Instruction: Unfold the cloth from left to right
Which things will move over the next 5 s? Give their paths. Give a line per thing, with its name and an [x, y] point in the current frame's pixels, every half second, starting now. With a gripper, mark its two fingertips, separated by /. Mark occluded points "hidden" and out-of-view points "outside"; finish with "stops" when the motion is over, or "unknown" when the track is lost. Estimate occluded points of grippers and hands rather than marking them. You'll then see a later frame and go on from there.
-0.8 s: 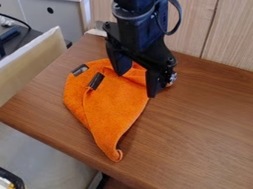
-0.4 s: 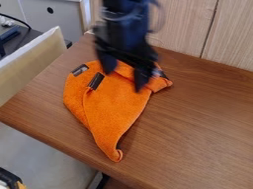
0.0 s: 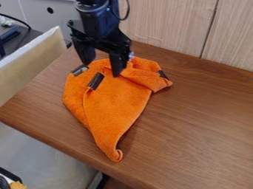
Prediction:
orange cloth: [112, 98] [112, 98] [111, 98] [110, 98] [109, 97] [108, 97] [108, 96] [115, 94] [134, 101] [155, 111] [160, 115]
black robot gripper: [87, 64]/[116, 76] [78, 63]/[103, 73] [75, 66]/[95, 74] [81, 76]/[94, 81] [86, 86]/[92, 89] [85, 83]/[89, 85] [90, 71]/[94, 73] [131, 55]/[136, 57] [197, 77]/[202, 80] [216, 124]/[221, 128] [209, 139]/[223, 153]

